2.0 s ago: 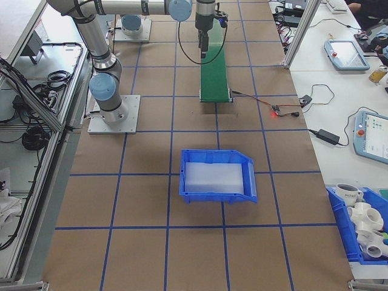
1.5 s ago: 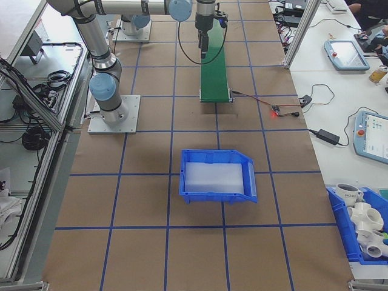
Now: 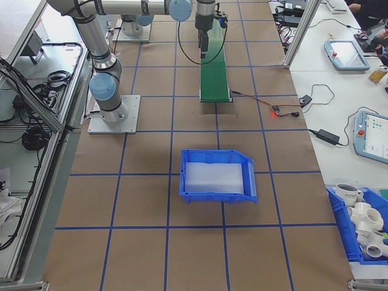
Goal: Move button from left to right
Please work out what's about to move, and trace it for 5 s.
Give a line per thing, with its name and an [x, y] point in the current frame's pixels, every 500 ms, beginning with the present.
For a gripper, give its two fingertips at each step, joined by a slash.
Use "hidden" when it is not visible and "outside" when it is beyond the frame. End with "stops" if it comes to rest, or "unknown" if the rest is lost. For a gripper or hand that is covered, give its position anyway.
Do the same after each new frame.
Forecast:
robot's left gripper: outside outside outside outside outside/[192, 0] outside/[189, 0] outside outside outside [208, 4]/[208, 4] [211, 13]/[211, 13]

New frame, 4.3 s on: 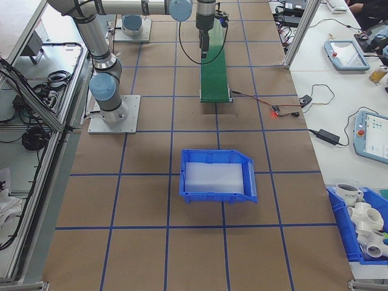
green push button: hidden hidden hidden hidden hidden hidden hidden hidden [210, 39] [210, 43] [210, 49]
robot's left gripper: outside [210, 11]/[210, 11] [211, 12]/[211, 12] [210, 11]/[209, 18] [209, 10]/[207, 18] [200, 1]/[200, 8] outside/[200, 6] outside/[203, 7] outside/[205, 5] outside/[208, 2] outside/[207, 1]
robot's right gripper: [203, 49]/[204, 59] [202, 49]/[204, 59] [202, 49]/[204, 59] [202, 49]/[204, 59] [203, 49]/[204, 59] [203, 49]/[204, 59] [203, 49]/[204, 59] [205, 49]/[207, 59] [218, 49]/[220, 60] [230, 55]/[229, 66] [224, 59]/[223, 70]

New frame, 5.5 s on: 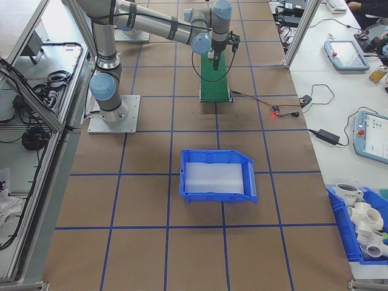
green push button: [210, 55] [211, 61] [212, 67] [214, 72] [215, 78] [217, 98] [217, 122] [216, 144] [214, 167] [213, 176] [213, 176]
robot's right gripper: [219, 58]/[216, 70] [218, 50]/[215, 63] [218, 53]/[214, 65] [215, 70]/[213, 75] [214, 77]/[214, 77] [225, 86]/[225, 86] [221, 119]/[221, 119] [218, 162]/[218, 162] [214, 173]/[217, 178] [209, 167]/[220, 183] [203, 146]/[214, 162]

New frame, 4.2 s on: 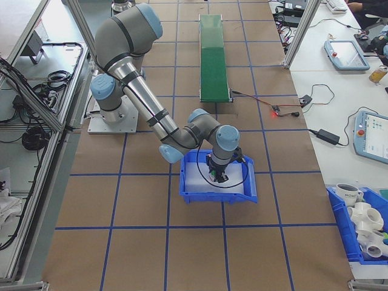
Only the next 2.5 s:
robot's left gripper: outside/[206, 1] outside/[206, 1] outside outside outside outside
robot's right gripper: [210, 168]/[220, 183] [209, 164]/[220, 180] [198, 128]/[209, 144] [197, 71]/[201, 86] [194, 38]/[196, 50] [192, 34]/[194, 44]

